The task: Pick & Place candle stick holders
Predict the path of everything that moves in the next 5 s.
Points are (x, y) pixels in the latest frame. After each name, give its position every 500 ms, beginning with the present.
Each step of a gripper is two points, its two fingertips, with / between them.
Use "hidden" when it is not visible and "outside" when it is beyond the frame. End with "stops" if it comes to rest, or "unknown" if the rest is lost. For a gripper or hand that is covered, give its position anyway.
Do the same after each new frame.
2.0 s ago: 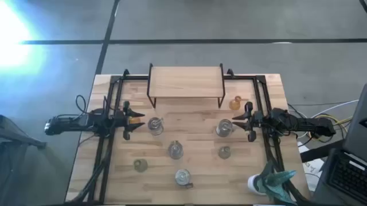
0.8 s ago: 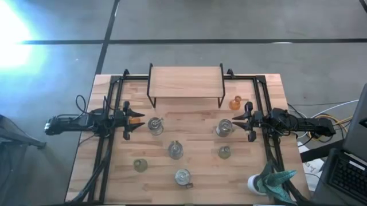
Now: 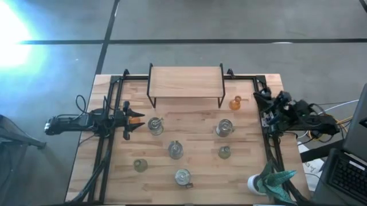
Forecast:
robot's right gripper: (255, 95)/(255, 92) (244, 71)/(245, 68) (248, 98)/(250, 96) (243, 113)/(247, 111) (241, 112)/(251, 112) (235, 106)/(246, 105) (233, 103)/(244, 103) (231, 107)/(241, 106) (234, 109)/(245, 107) (231, 108)/(241, 106) (231, 104)/(241, 102)

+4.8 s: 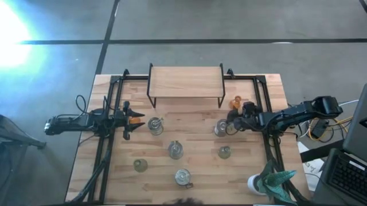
amber glass candle holder: (235, 104) (235, 104) (236, 103) (236, 103) (236, 102) (234, 100) (235, 97) (235, 83) (224, 63) (212, 62) (210, 65)
glass dispenser with metal pump: (222, 128) (224, 124) (224, 122) (225, 120) stops
robot's right gripper: (232, 106)/(243, 104) (232, 102)/(242, 100) (233, 101)/(241, 100) (234, 99)/(241, 98) (233, 96)/(237, 96) (233, 95)/(237, 95) (234, 91)/(238, 91) (240, 74)/(244, 73) (220, 60)/(223, 57) (207, 58)/(210, 56) (206, 62)/(209, 59)

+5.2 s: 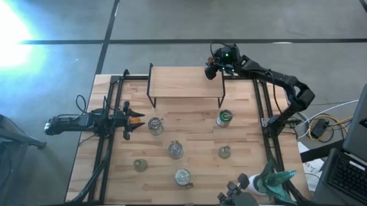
robot's right gripper: (206, 63)/(209, 61) (206, 66)/(209, 64) (207, 67)/(210, 65) (206, 67)/(210, 63) (205, 67)/(213, 60) (210, 61)/(218, 53) (228, 71)/(231, 59) (248, 85)/(250, 73) (239, 111)/(241, 102) (238, 121)/(242, 112) (233, 134)/(239, 123)

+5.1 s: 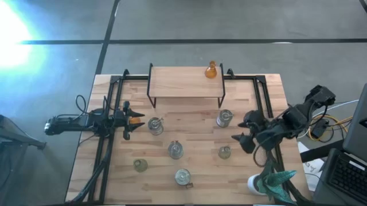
green glass candle holder: (225, 152) (225, 152) (225, 152) (225, 152) (225, 152) (224, 152) (223, 153) (222, 149) (216, 128) (211, 108) (206, 91)
robot's right gripper: (233, 137)/(238, 126) (233, 152)/(237, 139) (230, 154)/(236, 142) (234, 161)/(241, 150) (230, 162)/(236, 152) (225, 159)/(231, 149) (220, 156)/(225, 147) (219, 152)/(222, 147) (216, 150)/(218, 146) (210, 116)/(212, 112) (198, 83)/(201, 80)

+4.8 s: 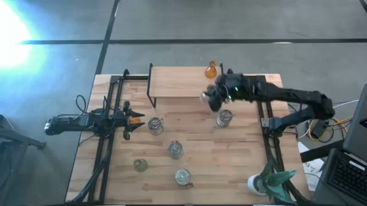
green glass candle holder: (208, 96) (204, 85) (200, 74) (196, 68) (193, 67) (193, 68) (194, 69) stops
robot's right gripper: (204, 91)/(207, 88) (188, 80)/(190, 76) (191, 72)/(192, 68) (191, 70)/(191, 66) (189, 69)/(189, 65) (191, 69)/(191, 66) (190, 71)/(190, 68) (190, 71)/(190, 67) (192, 70)/(192, 66) (192, 71)/(192, 65) (191, 71)/(192, 62)

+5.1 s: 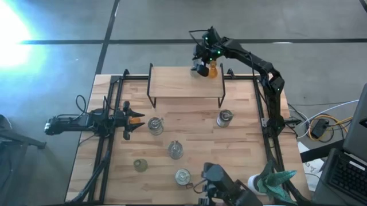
robot's left gripper: (145, 116)/(145, 123) (145, 116)/(145, 123) (145, 116)/(145, 123) (145, 116)/(145, 123) (145, 116)/(145, 123) (145, 116)/(145, 123) (145, 116)/(145, 123) (145, 116)/(145, 123) (145, 116)/(145, 123) (144, 113)/(144, 120) (121, 92)/(118, 99)
robot's right gripper: (191, 70)/(192, 60) (194, 66)/(196, 55) (206, 67)/(208, 57) (222, 86)/(225, 75) (225, 107)/(226, 98) (241, 112)/(241, 109) (245, 112)/(245, 111) (237, 112)/(237, 111) (234, 113)/(235, 112) stops

